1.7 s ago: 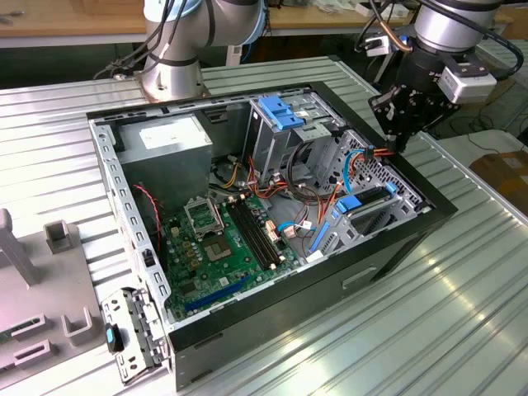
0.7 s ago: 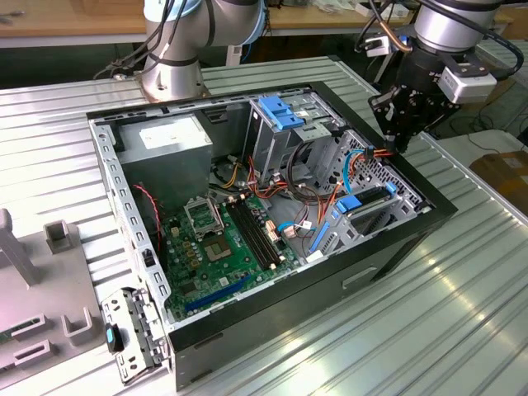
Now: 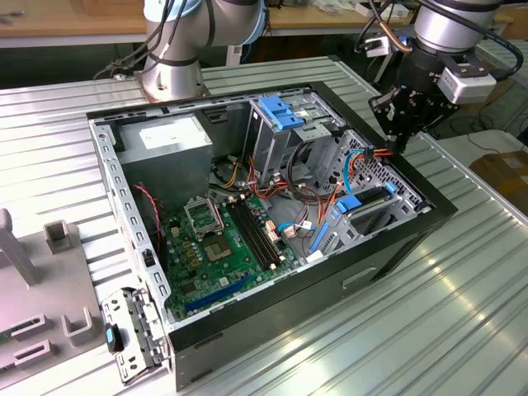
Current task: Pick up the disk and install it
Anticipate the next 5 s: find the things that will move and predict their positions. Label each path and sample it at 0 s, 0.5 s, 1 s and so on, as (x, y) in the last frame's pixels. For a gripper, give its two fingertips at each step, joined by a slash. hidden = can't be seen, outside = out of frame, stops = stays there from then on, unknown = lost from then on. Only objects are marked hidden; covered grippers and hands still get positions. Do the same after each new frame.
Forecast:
black SATA power connector with orange wires: (396, 152) (397, 151) (397, 151) (398, 152) (398, 153) (399, 153) (399, 155) (398, 156) (397, 158) (395, 160) (391, 163)
gripper: (393, 147)/(397, 147) (394, 147)/(398, 146) (396, 146)/(399, 146) (397, 145)/(401, 145) (398, 146)/(402, 146) (398, 147)/(402, 148) (398, 149)/(402, 150) (398, 151)/(402, 152) (398, 152)/(401, 154) (395, 154)/(399, 155) (391, 156)/(395, 157)

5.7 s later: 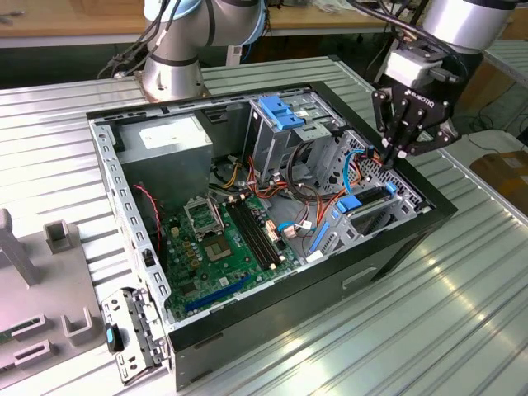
black SATA power connector with orange wires: (385, 167) (382, 169) (381, 172) (381, 177) (380, 179) (379, 180) (378, 181) (378, 184) stops
gripper: (388, 160)/(391, 162) (384, 161)/(387, 164) (383, 162)/(386, 165) (385, 168)/(388, 171) (383, 172)/(386, 175) (382, 172)/(385, 175) (384, 175)/(387, 177) (381, 178)/(384, 180) stops

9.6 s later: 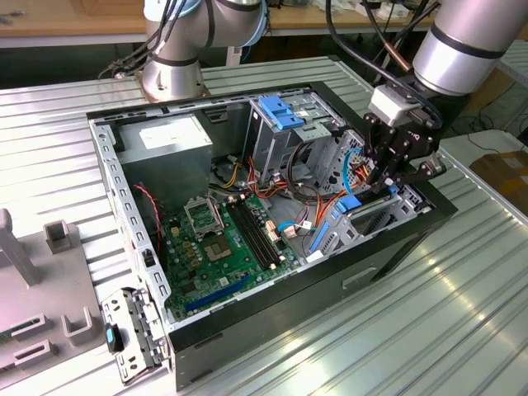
gripper: (375, 179)/(381, 185) (378, 174)/(384, 181) (381, 177)/(381, 178) (381, 177)/(381, 177) (381, 177)/(381, 177) (380, 175)/(381, 175) (383, 162)/(383, 162) (383, 160)/(383, 160) (383, 160)/(383, 160) (383, 160)/(383, 160) (382, 152)/(382, 153)

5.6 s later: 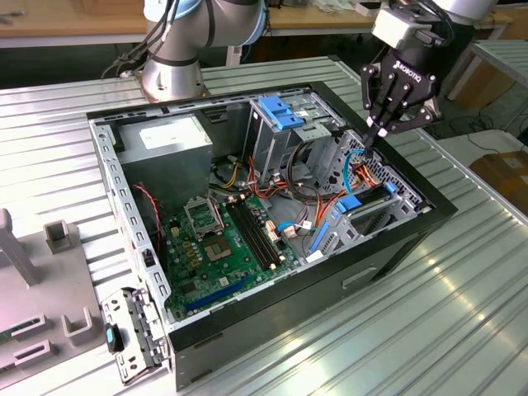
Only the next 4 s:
blue SATA data cable plug: (368, 153) (368, 153) (368, 153) (368, 153) (367, 154) (366, 155) (365, 156) (364, 158) (367, 166)
gripper: (373, 142)/(373, 142) (374, 141)/(374, 141) (376, 144)/(376, 145) (371, 140)/(378, 145) (370, 143)/(377, 148) (369, 146)/(375, 151) (369, 149)/(373, 153) (369, 150)/(371, 153) (370, 156)/(373, 159)

